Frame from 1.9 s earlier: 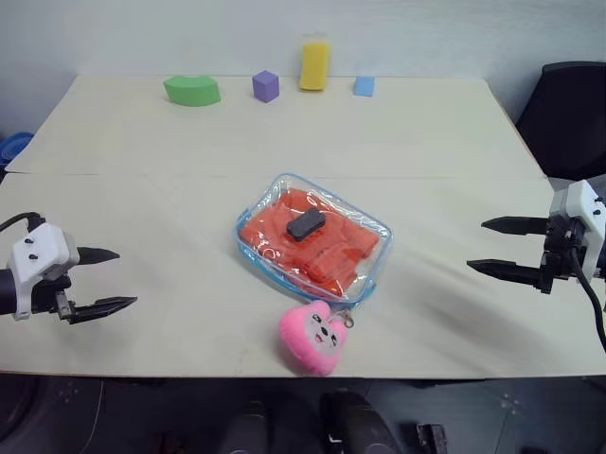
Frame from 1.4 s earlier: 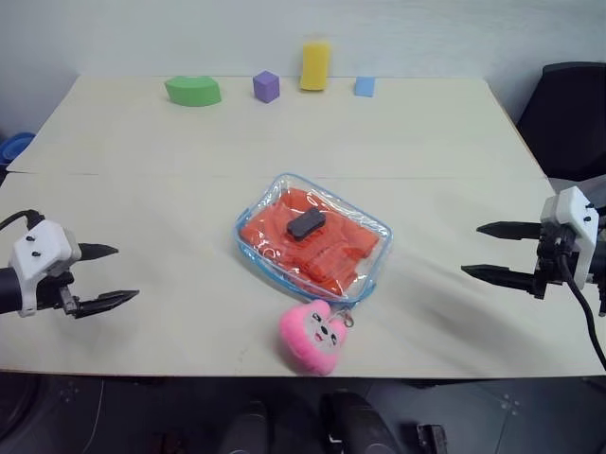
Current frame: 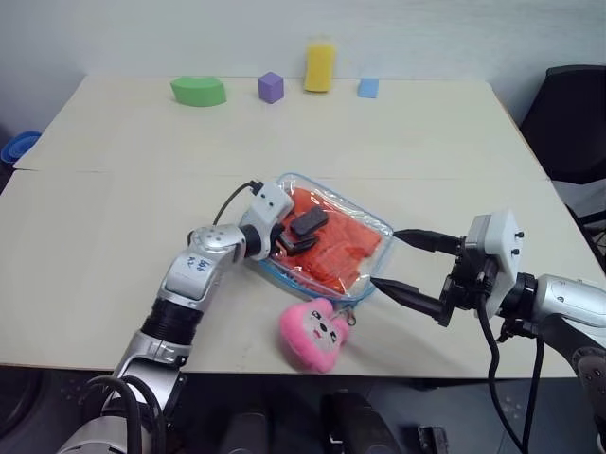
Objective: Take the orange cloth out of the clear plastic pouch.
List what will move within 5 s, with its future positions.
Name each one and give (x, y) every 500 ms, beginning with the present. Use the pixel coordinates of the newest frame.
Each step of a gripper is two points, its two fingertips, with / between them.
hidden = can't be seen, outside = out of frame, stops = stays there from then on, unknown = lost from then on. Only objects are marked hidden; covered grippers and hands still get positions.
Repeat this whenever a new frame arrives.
dark grey eraser: (309, 222) (302, 219) (103, 216) hidden (83, 239) (83, 239) (80, 242) (78, 244) (83, 241) stops
clear plastic pouch with blue trim: (316, 239) (321, 239) (324, 239) (327, 240) (324, 240) (319, 239) (297, 238) (280, 238) (285, 238) stops
orange cloth: (313, 238) (318, 238) (321, 238) (324, 239) (321, 239) (316, 238) (294, 237) (277, 236) (281, 236) stops
pink plush keychain: (314, 335) (317, 335) (320, 335) (322, 335) (319, 335) (317, 335) (320, 326) (322, 319) stops
left gripper: (301, 210)/(318, 239) (299, 217)/(308, 229) (106, 214)/(115, 225) (132, 193)/(162, 215) (210, 206)/(220, 241) (256, 231)/(251, 251) (236, 246)/(238, 251) (219, 253)/(226, 262) (252, 269)/(251, 289) (307, 291)/(294, 315) (307, 307)/(302, 317)
right gripper: (392, 234)/(369, 279) (395, 232)/(371, 277) (376, 235)/(360, 283) (373, 243)/(358, 288) (379, 250)/(363, 294) (387, 252)/(370, 298) (386, 254)/(369, 300) (381, 254)/(366, 301) (384, 254)/(373, 303) (382, 254)/(378, 303) (357, 242)/(357, 288)

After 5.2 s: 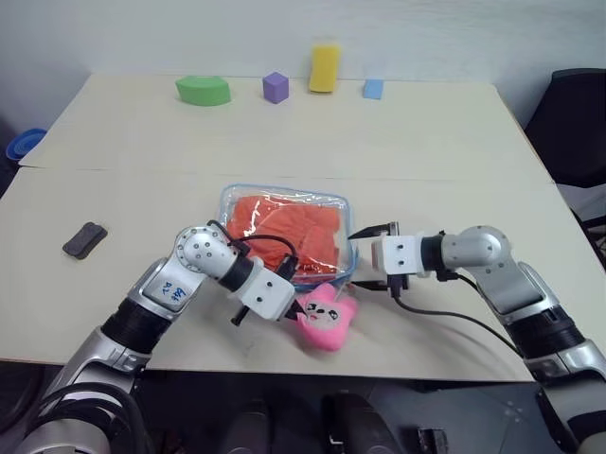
dark grey eraser: (85, 240) (80, 243) (70, 249) hidden (76, 245) hidden (76, 245) stops
clear plastic pouch with blue trim: (287, 237) (282, 234) (284, 231) (297, 234) (300, 234) (304, 234) (304, 233) (314, 230) (327, 223) stops
orange cloth: (283, 235) (279, 232) (280, 229) (295, 232) (298, 233) (301, 233) (301, 232) (309, 229) (323, 224) stops
pink plush keychain: (325, 317) (311, 314) (256, 307) (164, 271) (180, 272) (190, 286) (188, 281) (201, 277) (237, 270) stops
left gripper: (308, 314)/(305, 318) (293, 313)/(291, 317) (236, 307)/(234, 313) (134, 269)/(134, 275) (164, 275)/(172, 298) (184, 240)/(192, 267) (253, 250)/(252, 272) (265, 248)/(265, 253) (287, 226)/(289, 231) stops
right gripper: (347, 237)/(349, 282) (344, 256)/(348, 264) (350, 257)/(352, 261) (362, 269)/(365, 272) (366, 256)/(368, 287) (367, 259)/(365, 295) (363, 258)/(358, 294) (363, 262)/(357, 300) (361, 249)/(347, 297) stops

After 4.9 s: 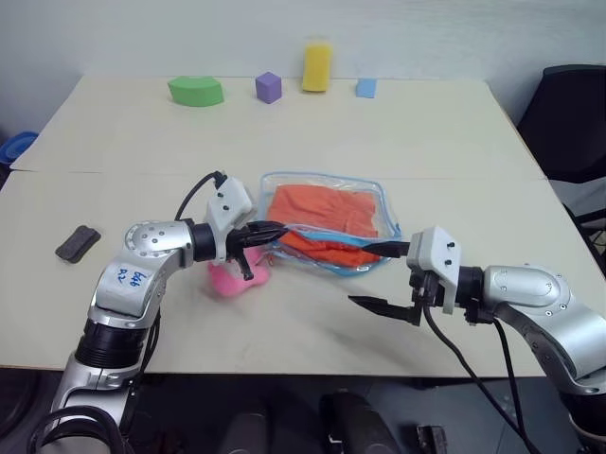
left gripper: (287, 226)/(289, 231) (287, 226)/(289, 231) (274, 240)/(281, 262) (265, 221)/(281, 262) (295, 231)/(302, 271) (306, 235)/(307, 241) (311, 235)/(312, 241) (309, 239)/(310, 246) (313, 229)/(315, 235) (317, 226)/(319, 232) (318, 211)/(322, 223)
right gripper: (361, 249)/(347, 297) (361, 249)/(347, 297) (355, 238)/(334, 277) (365, 252)/(347, 294) (381, 279)/(370, 310) (366, 273)/(357, 305) (343, 237)/(323, 274) (336, 240)/(326, 259) (328, 244)/(324, 255) (319, 236)/(318, 241) (322, 249)/(322, 254)

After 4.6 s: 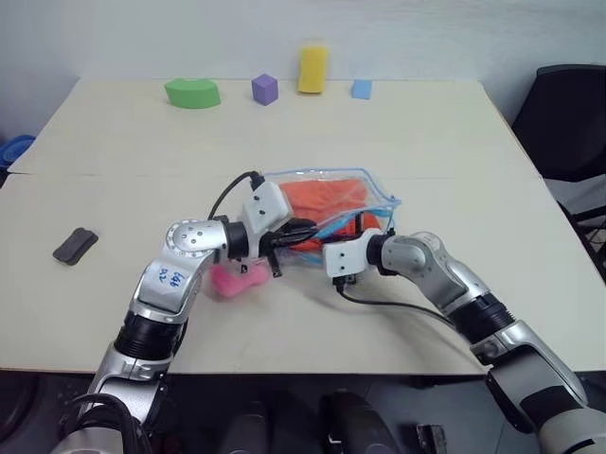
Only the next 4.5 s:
clear plastic pouch with blue trim: (325, 217) (328, 226) (331, 232) (331, 232) (333, 230) (340, 224) (338, 224) (276, 191) (288, 217) (309, 240)
orange cloth: (321, 216) (322, 225) (323, 231) (322, 230) (325, 229) (337, 232) (347, 264) (405, 302) (437, 256) (444, 235)
pink plush keychain: (239, 270) (238, 270) (238, 269) (239, 269) (243, 268) (260, 264) (261, 266) (257, 263) (262, 291) (267, 315)
left gripper: (316, 223)/(318, 229) (318, 209)/(323, 221) (317, 207)/(324, 228) (307, 247)/(313, 279) (313, 238)/(318, 255) (312, 208)/(316, 212) (296, 220)/(299, 225) (254, 208)/(257, 213) (262, 238)/(266, 253) (268, 253)/(272, 278)
right gripper: (319, 238)/(318, 243) (323, 251)/(322, 256) (326, 261)/(325, 266) (325, 256)/(324, 261) (325, 256)/(324, 261) (332, 262)/(332, 268) (356, 298)/(356, 305) (434, 328)/(436, 335) (457, 282)/(447, 299) (456, 265)/(436, 293)

